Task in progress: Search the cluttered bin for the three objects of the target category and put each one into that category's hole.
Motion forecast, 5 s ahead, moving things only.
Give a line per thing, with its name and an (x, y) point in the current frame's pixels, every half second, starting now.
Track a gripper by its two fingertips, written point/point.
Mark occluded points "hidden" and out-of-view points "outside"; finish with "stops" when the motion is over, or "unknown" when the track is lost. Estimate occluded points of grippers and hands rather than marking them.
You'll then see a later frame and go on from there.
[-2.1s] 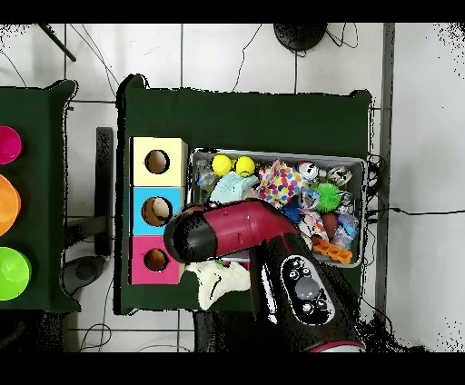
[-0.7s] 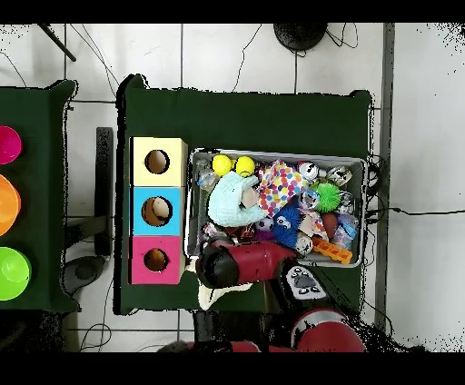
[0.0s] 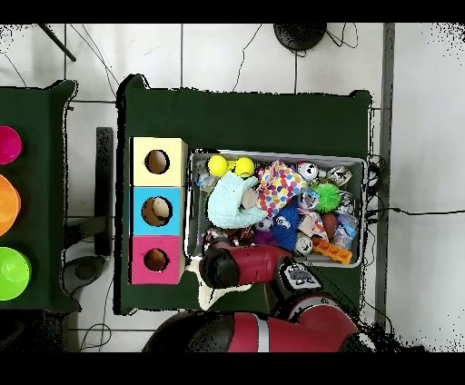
crumpled polka-dot cloth: (219, 239) (220, 240) (220, 237) (220, 235) (225, 228) (235, 222) (239, 222) (240, 220) (238, 217) (235, 219) (229, 227)
gripper: (214, 241)/(227, 239) (215, 241)/(228, 239) (216, 241)/(229, 239) (216, 240)/(229, 238) (224, 229)/(237, 226) (239, 214)/(252, 211) (246, 209)/(259, 206) (248, 208)/(261, 205) (238, 204)/(251, 200) (241, 205)/(241, 205) (230, 213)/(230, 213)

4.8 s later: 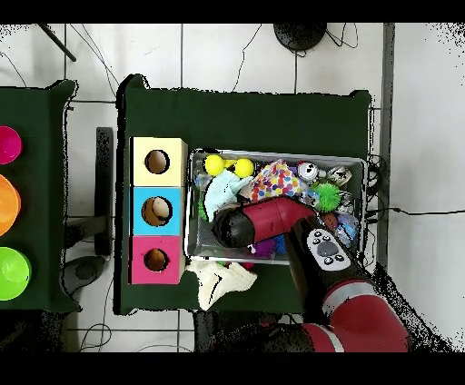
crumpled polka-dot cloth: (229, 223) (231, 231) (255, 230) (264, 221) (272, 214) (295, 216) (315, 221) (317, 224) (309, 224) (304, 223) (300, 225)
light blue cloth: (226, 194) (230, 196) (240, 199) (247, 196) (250, 192) (272, 193) (289, 195) (291, 197) (286, 197) (283, 196) (281, 197)
large polka-dot cloth: (276, 184) (279, 185) (290, 182) (293, 179) (290, 174) (298, 172) (307, 170) (312, 171) stops
gripper: (232, 209)/(232, 209) (241, 216)/(241, 216) (269, 219)/(269, 219) (283, 214)/(283, 214) (289, 202)/(289, 202) (310, 203)/(310, 203) (328, 212)/(328, 212) (318, 210)/(318, 210) (306, 207)/(311, 205) (301, 208)/(314, 204) (299, 210)/(312, 206)

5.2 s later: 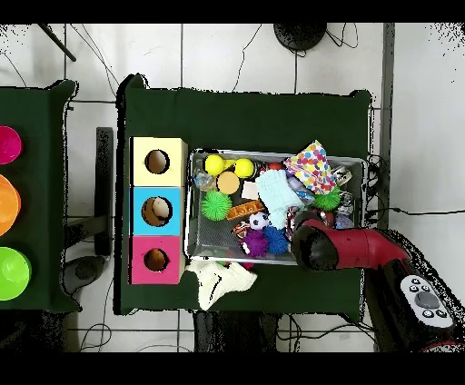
crumpled polka-dot cloth: (298, 226) (280, 246) (263, 251) (252, 258) (249, 263) (248, 264) hidden hidden hidden hidden hidden
gripper: (297, 212)/(310, 208) (285, 227)/(298, 223) (261, 243)/(274, 238) (251, 254)/(264, 249) (245, 259)/(257, 254) (244, 256)/(257, 252) (247, 252)/(261, 250) (245, 246)/(261, 243) (239, 248)/(254, 245) (230, 251)/(244, 248) (227, 252)/(241, 249)

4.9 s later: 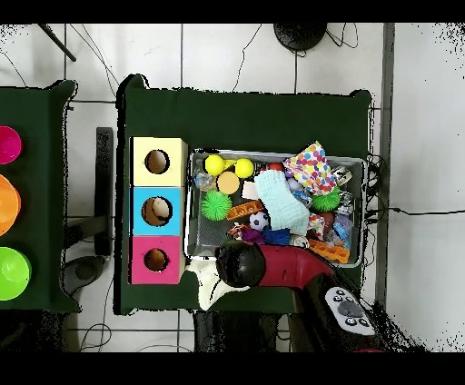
gripper: (227, 252)/(241, 249) (228, 251)/(242, 248) (224, 257)/(239, 254) (227, 239)/(243, 236) (228, 229)/(243, 226) (227, 222)/(241, 219) (227, 220)/(241, 218) (232, 223)/(246, 220) (234, 229)/(247, 226) stops

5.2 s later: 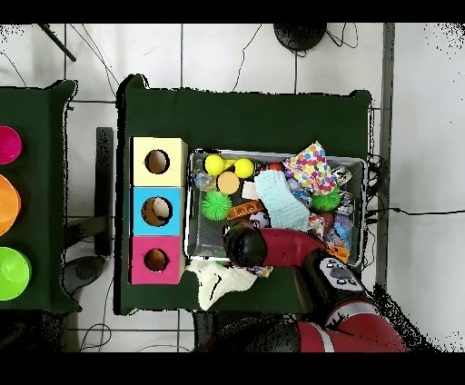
crushed red can: hidden hidden hidden hidden hidden hidden hidden (189, 277) (180, 278) (175, 277) (165, 280)
crumpled polka-dot cloth: (255, 265) (255, 267) (256, 271) (264, 276) (283, 271) hidden (291, 272) stops
gripper: (233, 227)/(245, 224) (239, 225)/(239, 225) (240, 226)/(240, 226) (239, 228)/(239, 228) (235, 226)/(235, 226) (228, 226)/(228, 226) (213, 247)/(213, 247) (193, 271)/(193, 271) (173, 277)/(173, 277) (166, 272)/(166, 272) (159, 272)/(159, 272)

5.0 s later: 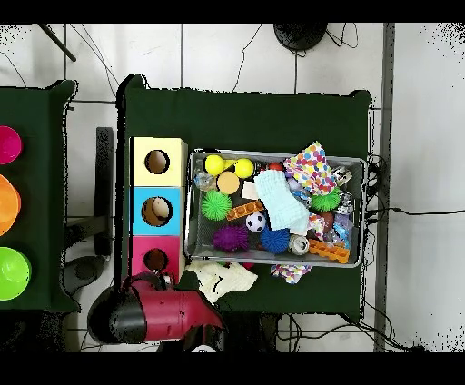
crushed red can: (165, 280) (156, 282) (154, 280) (154, 275) hidden hidden hidden (181, 230) (184, 235) (177, 243) (158, 251)
gripper: (156, 273)/(156, 273) (147, 276)/(147, 276) (147, 274)/(147, 274) (148, 273)/(148, 273) (147, 261)/(147, 261) (146, 248)/(146, 248) (152, 237)/(152, 237) (164, 225)/(164, 225) (174, 229)/(174, 229) (174, 241)/(174, 241) (158, 248)/(158, 248)

